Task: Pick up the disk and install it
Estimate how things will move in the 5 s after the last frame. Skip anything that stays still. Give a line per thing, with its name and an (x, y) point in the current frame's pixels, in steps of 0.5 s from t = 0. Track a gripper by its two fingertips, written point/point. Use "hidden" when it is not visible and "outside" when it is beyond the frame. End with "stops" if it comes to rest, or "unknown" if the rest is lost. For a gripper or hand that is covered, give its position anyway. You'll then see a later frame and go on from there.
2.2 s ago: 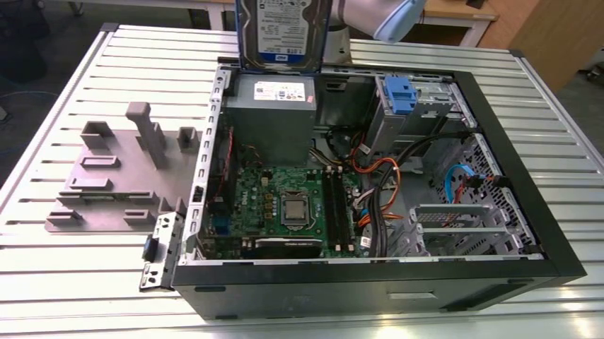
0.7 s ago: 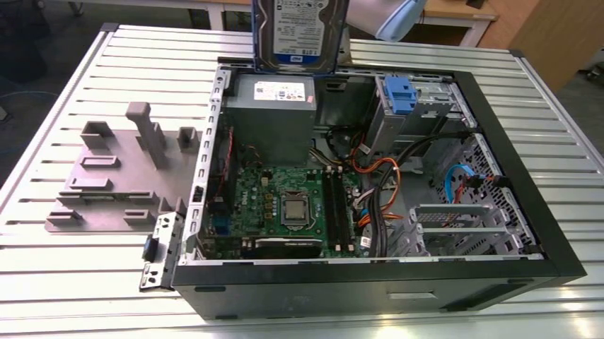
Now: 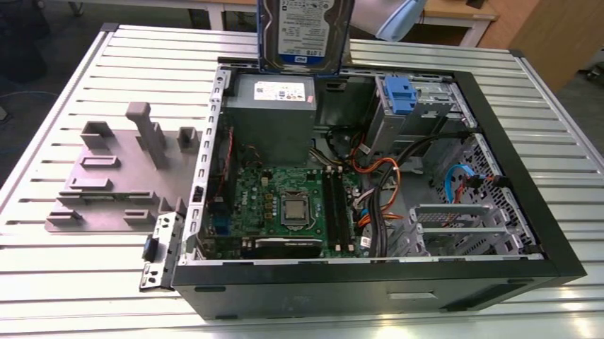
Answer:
hard disk in blue caddy: (305, 22) (309, 22) (313, 24) (316, 27) (318, 30) (321, 33) (324, 36) (327, 39) (329, 42) (331, 44) (337, 46)
gripper: outside outside outside outside outside outside outside/(295, 3) outside/(297, 7) outside/(299, 10) outside/(301, 13) (309, 1)/(308, 15)

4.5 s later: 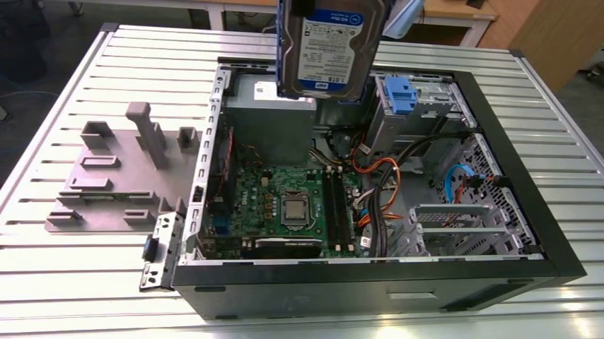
hard disk in blue caddy: (331, 44) (337, 46) (342, 47) (346, 48) (347, 49) (347, 49) (347, 50) (348, 51) (348, 53) (349, 55) (350, 59)
gripper: outside/(301, 13) (309, 1)/(308, 15) (315, 2)/(315, 16) (318, 4)/(318, 18) (318, 4)/(318, 18) (318, 4)/(318, 18) (318, 4)/(318, 18) (318, 4)/(318, 18) (319, 7)/(318, 21) (319, 12)/(319, 27) (320, 15)/(320, 30)

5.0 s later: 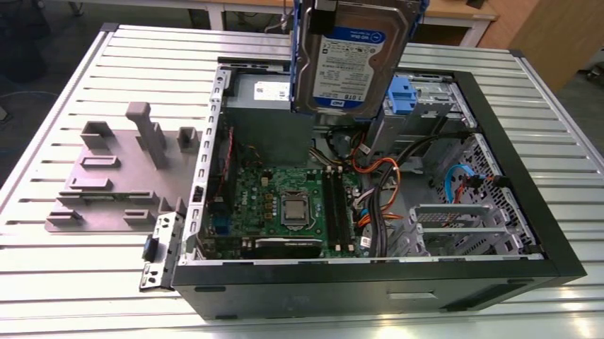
hard disk in blue caddy: (350, 59) (350, 60) (350, 61) (350, 62) (351, 66) (352, 68) (353, 70) (356, 71) (357, 72) (357, 78) (359, 85)
gripper: (320, 15)/(320, 30) (320, 15)/(320, 30) (320, 16)/(320, 31) (320, 17)/(320, 32) (321, 21)/(320, 37) (321, 26)/(321, 42) (322, 27)/(322, 43) (324, 28)/(325, 44) (325, 29)/(325, 45) (326, 35)/(326, 52) (327, 42)/(327, 60)

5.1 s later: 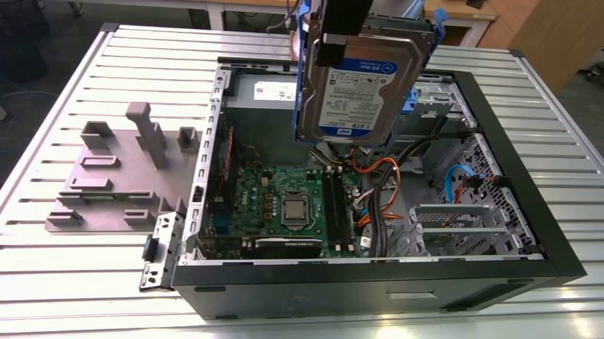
hard disk in blue caddy: (359, 85) (361, 93) (361, 97) (361, 100) (361, 103) (364, 104) (368, 105) (375, 106) (379, 109) (383, 113) (385, 116)
gripper: (327, 44)/(327, 62) (328, 51)/(328, 70) (328, 56)/(329, 76) (327, 59)/(330, 79) (328, 63)/(331, 84) (331, 65)/(333, 85) (335, 65)/(337, 86) (342, 67)/(345, 87) (349, 70)/(353, 90) (352, 75)/(356, 96) (352, 78)/(356, 99)

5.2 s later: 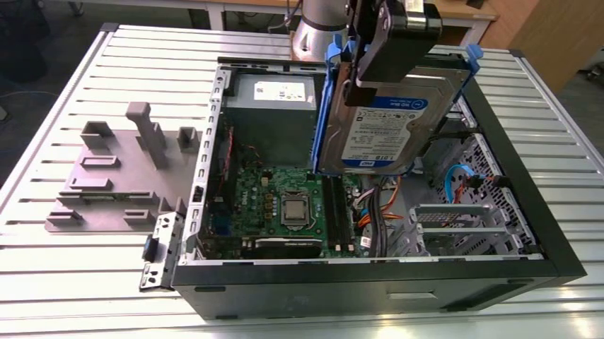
hard disk in blue caddy: (386, 117) (387, 117) (390, 118) (396, 119) (408, 120) (416, 121) (421, 127) (426, 135) (432, 138) (443, 140) (447, 143)
gripper: (353, 79)/(356, 100) (353, 79)/(357, 100) (353, 80)/(357, 101) (363, 80)/(368, 102) (377, 82)/(383, 103) (388, 84)/(394, 105) (391, 92)/(397, 115) (395, 99)/(401, 122) (403, 101)/(410, 124) (414, 104)/(422, 127) (421, 108)/(429, 131)

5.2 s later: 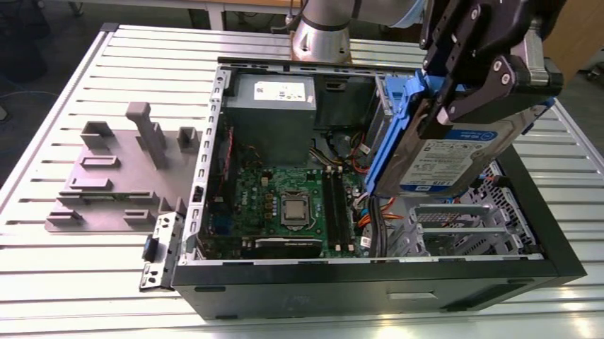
hard disk in blue caddy: (448, 144) (454, 150) (460, 153) (466, 155) (473, 158) (480, 160) (486, 162) (491, 164) (493, 166) (496, 167) (498, 169)
gripper: (422, 110)/(430, 133) (427, 115)/(435, 139) (434, 119)/(443, 143) (442, 121)/(451, 145) (449, 124)/(459, 148) (456, 126)/(466, 150) (464, 128)/(474, 152) (468, 131)/(479, 155) (472, 133)/(482, 156) (474, 135)/(484, 158) (478, 136)/(489, 160)

